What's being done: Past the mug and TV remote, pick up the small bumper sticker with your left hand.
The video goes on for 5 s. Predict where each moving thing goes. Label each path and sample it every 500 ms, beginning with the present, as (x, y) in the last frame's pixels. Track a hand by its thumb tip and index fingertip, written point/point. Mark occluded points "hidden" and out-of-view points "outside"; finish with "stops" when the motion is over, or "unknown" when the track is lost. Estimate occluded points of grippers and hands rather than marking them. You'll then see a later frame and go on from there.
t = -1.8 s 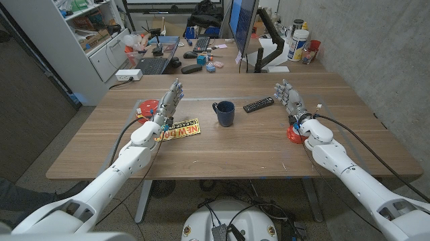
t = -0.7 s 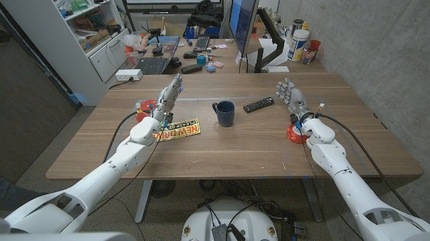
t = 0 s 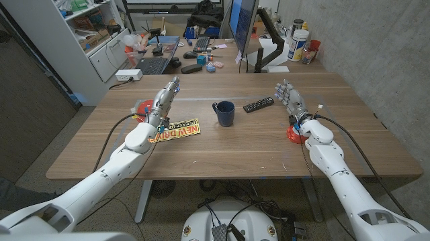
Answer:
left robot hand: (177, 77)/(179, 79) (178, 79)/(179, 79) (180, 81)/(180, 78) (182, 81)/(180, 77) (184, 82)/(182, 76) (186, 83)/(185, 74) (190, 82)/(188, 73) (194, 81)/(192, 71) (196, 85)/(194, 75) (195, 90)/(193, 78) (194, 95)/(192, 81)
right robot hand: (285, 80)/(277, 84) (287, 82)/(279, 86) (289, 83)/(281, 87) (290, 83)/(282, 86) (291, 82)/(283, 86) (293, 82)/(285, 86) (295, 81)/(288, 85) stops

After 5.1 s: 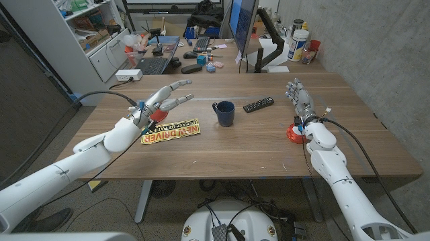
left robot hand: (193, 96)/(191, 82) (192, 102)/(191, 85) (191, 106)/(191, 88) (188, 108)/(189, 90) (182, 108)/(184, 90) (179, 110)/(181, 91) (178, 112)/(181, 94) (178, 115)/(183, 97) (178, 118)/(185, 101) (178, 118)/(186, 102) (179, 121)/(188, 105)

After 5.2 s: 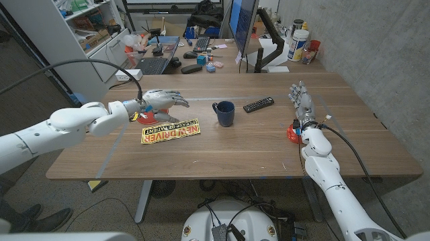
left robot hand: (179, 121)/(189, 106) (176, 124)/(187, 109) (175, 126)/(186, 112) (174, 128)/(186, 114) (176, 130)/(188, 115) (177, 131)/(189, 117) (178, 133)/(190, 119) (178, 134)/(190, 123) (177, 135)/(190, 125) stops

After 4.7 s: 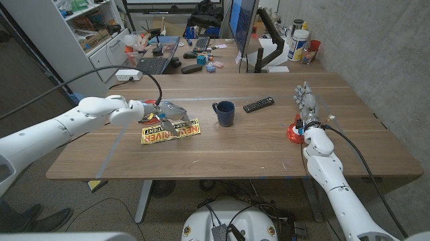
yellow bumper sticker: (171, 131) (174, 131) (175, 130) (176, 129) (176, 129) (176, 130) (175, 131) (176, 130) (177, 129) (177, 125) (177, 121)
left robot hand: (178, 135)/(191, 126) (181, 136)/(194, 126) (184, 136)/(196, 127) (185, 136)/(197, 128) (186, 136)/(196, 130) (186, 135)/(195, 131) (187, 135)/(195, 131) (187, 134)/(193, 131) (186, 133)/(191, 131) (186, 129)/(190, 128) (186, 126)/(190, 125)

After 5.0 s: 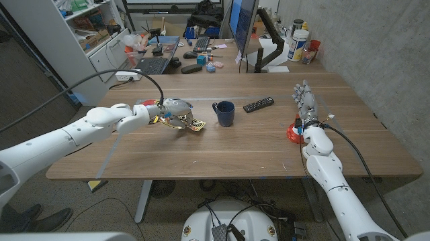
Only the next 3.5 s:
yellow bumper sticker: (177, 121) (178, 116) (178, 112) (180, 108) (182, 105) (183, 102) stops
left robot hand: (186, 126)/(190, 125) (186, 121)/(190, 120) (186, 116)/(190, 116) (188, 112)/(192, 111) (189, 110)/(193, 109) (190, 107)/(194, 106) (190, 106)/(194, 104) (190, 104)/(194, 102)

